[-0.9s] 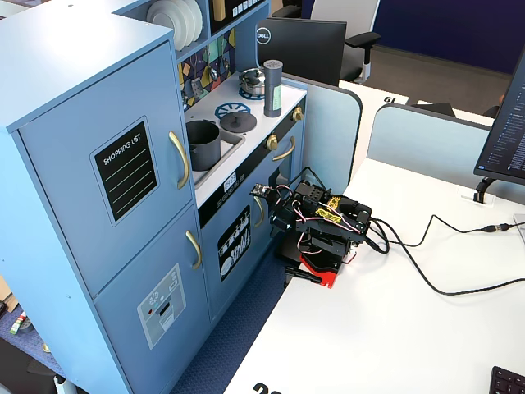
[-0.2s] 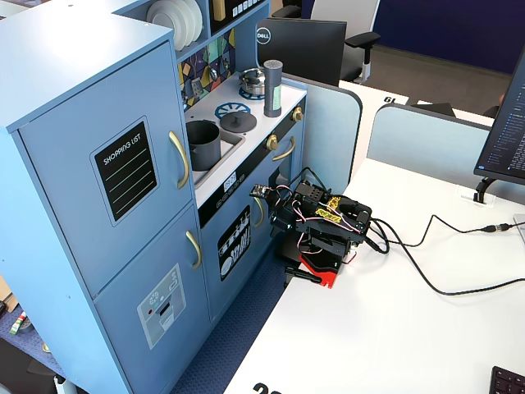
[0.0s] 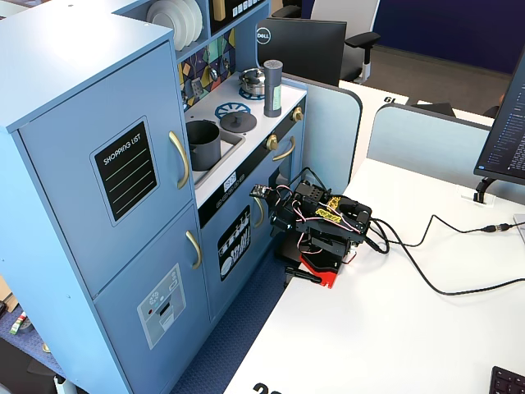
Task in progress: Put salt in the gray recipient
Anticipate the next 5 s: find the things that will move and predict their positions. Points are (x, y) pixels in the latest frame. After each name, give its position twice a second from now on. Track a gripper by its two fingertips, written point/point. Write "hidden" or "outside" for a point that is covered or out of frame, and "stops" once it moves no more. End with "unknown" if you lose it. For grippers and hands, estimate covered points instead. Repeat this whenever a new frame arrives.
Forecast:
gray salt shaker: (272, 89) (272, 89) (272, 89) (272, 89) (272, 89) (272, 89) (271, 88) (261, 80) (227, 90) (203, 108) (201, 118)
black robot gripper: (271, 236)/(274, 236) (267, 216)/(271, 217) (282, 138)/(288, 136) (268, 112)/(288, 108) (260, 95)/(285, 91) (255, 89)/(281, 85) (255, 84)/(278, 82) (247, 72)/(268, 77) (214, 77)/(230, 93) (189, 91)/(198, 112) (189, 101)/(193, 124)

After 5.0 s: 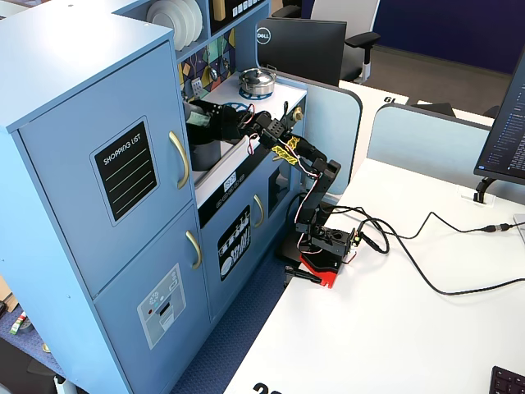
gray salt shaker: (201, 118) (194, 111) (195, 115) (197, 118) (195, 100) (258, 62) (262, 85) (269, 88) stops
black robot gripper: (189, 101)/(193, 124) (181, 92)/(185, 116) (182, 97)/(187, 121) (184, 99)/(189, 123) (180, 82)/(190, 105) (244, 51)/(265, 61) (247, 80)/(269, 80) (255, 82)/(276, 82) (258, 85)/(281, 84) (266, 102)/(284, 98) (264, 166)/(275, 171)

